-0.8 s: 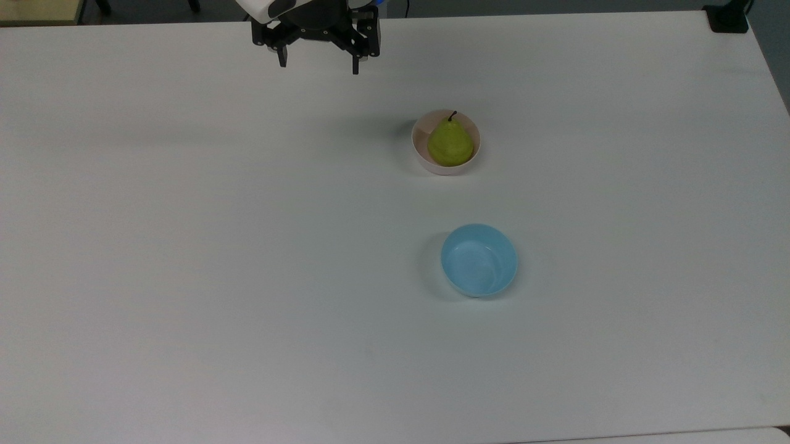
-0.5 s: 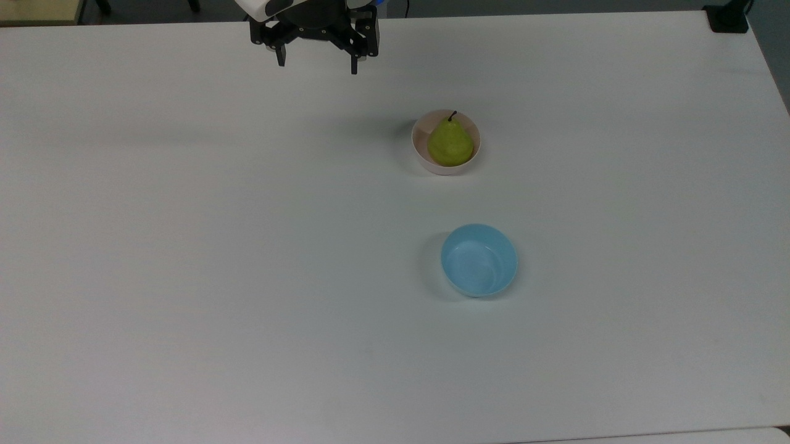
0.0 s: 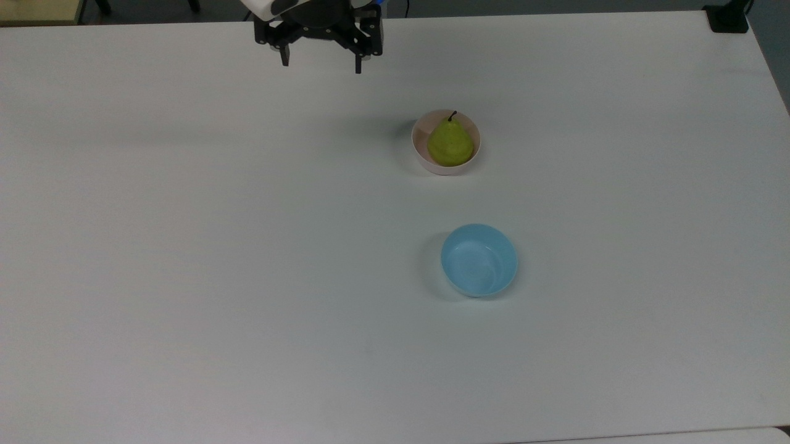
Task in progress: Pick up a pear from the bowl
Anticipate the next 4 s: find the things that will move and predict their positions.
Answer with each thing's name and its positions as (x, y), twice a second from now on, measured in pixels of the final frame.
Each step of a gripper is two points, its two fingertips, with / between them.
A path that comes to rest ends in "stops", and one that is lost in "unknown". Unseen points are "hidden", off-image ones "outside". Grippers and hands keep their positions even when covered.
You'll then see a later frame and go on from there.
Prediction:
green pear: (451, 142) (451, 142) (451, 142) (451, 142) (450, 142) (445, 120) (371, 121) (340, 154) (343, 178)
gripper: (292, 62)/(356, 68) (382, 72)/(444, 68) (430, 110)/(483, 101) (432, 145)/(478, 133) (432, 144)/(466, 134) (437, 123)/(474, 113) (349, 119)/(391, 114) (317, 145)/(357, 140) (321, 170)/(366, 163)

